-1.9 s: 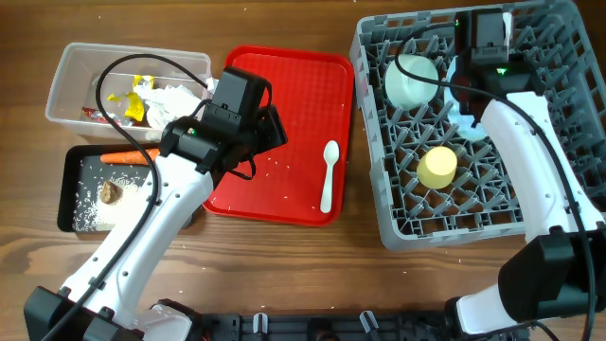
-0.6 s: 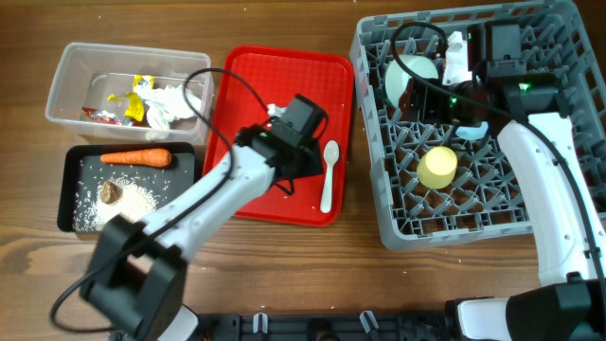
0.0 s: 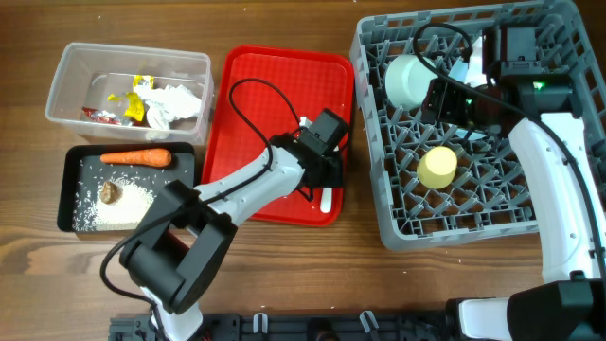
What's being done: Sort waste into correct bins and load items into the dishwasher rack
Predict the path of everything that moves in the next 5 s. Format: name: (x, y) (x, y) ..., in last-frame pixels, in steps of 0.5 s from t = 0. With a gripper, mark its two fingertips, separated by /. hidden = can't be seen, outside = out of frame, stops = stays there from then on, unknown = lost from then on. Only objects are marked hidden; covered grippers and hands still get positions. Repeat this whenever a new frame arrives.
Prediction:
white plastic spoon: (329, 176) (329, 176) (329, 176) (329, 176) (328, 176) (326, 177) (325, 177) (325, 177) (325, 177) (324, 177) (317, 175)
robot's left gripper: (312, 175)/(337, 175) (319, 171)/(338, 171) (320, 170)/(334, 170) (320, 167)/(333, 167) (281, 117)/(302, 112) (188, 120)/(232, 97) stops
robot's right gripper: (424, 106)/(466, 116) (424, 110)/(466, 120) (424, 111)/(467, 121) (423, 113)/(467, 123) (387, 112)/(425, 119) (309, 148)/(345, 146) (297, 174)/(330, 174) (293, 176)/(334, 176) (309, 167)/(332, 170) (313, 164)/(326, 167) (312, 164)/(321, 165)

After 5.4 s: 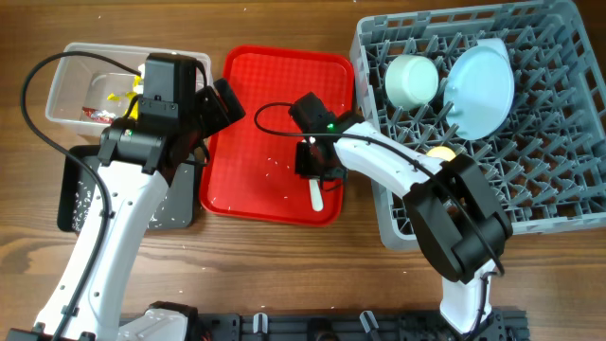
white plastic spoon: (312, 174) (317, 175) (358, 153) (426, 115) (467, 90) (478, 87) hidden hidden (441, 76) stops
robot's right gripper: (306, 173)/(315, 174) (308, 175)/(309, 175) (333, 131)/(334, 131) (426, 98)/(427, 98) (463, 83)/(464, 83) (456, 84)/(477, 78) (447, 87)/(486, 76) (441, 88)/(490, 75) (430, 87)/(480, 77) (429, 66)/(484, 55) (430, 63)/(486, 52)

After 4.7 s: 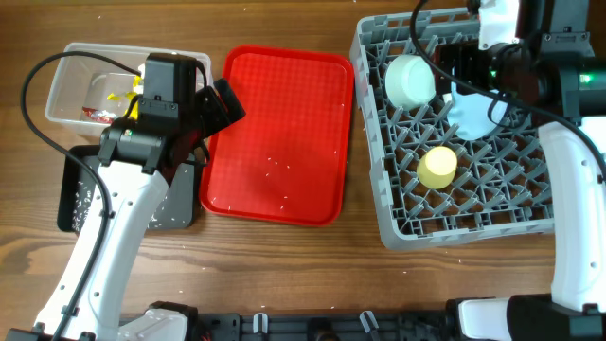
robot's left gripper: (188, 120)/(232, 97) (188, 120)/(232, 97) (188, 120)/(232, 97) (160, 120)/(208, 95) (155, 174)/(198, 155) (170, 173)/(206, 165) (168, 186)/(202, 176) (154, 185)/(197, 177) stops

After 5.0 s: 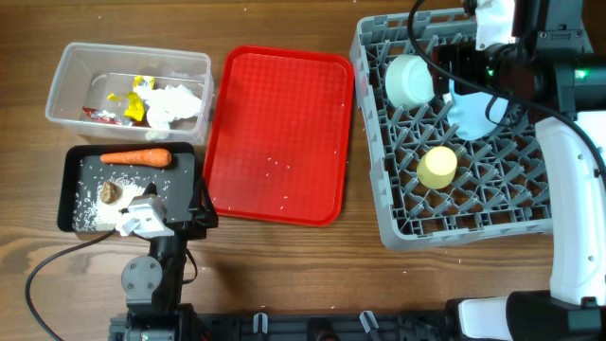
robot's right gripper: (429, 64)/(484, 54) (474, 81)/(550, 63) (492, 175)/(581, 150) (444, 189)/(514, 164) (419, 179)/(471, 160) (421, 175)/(463, 172) stops

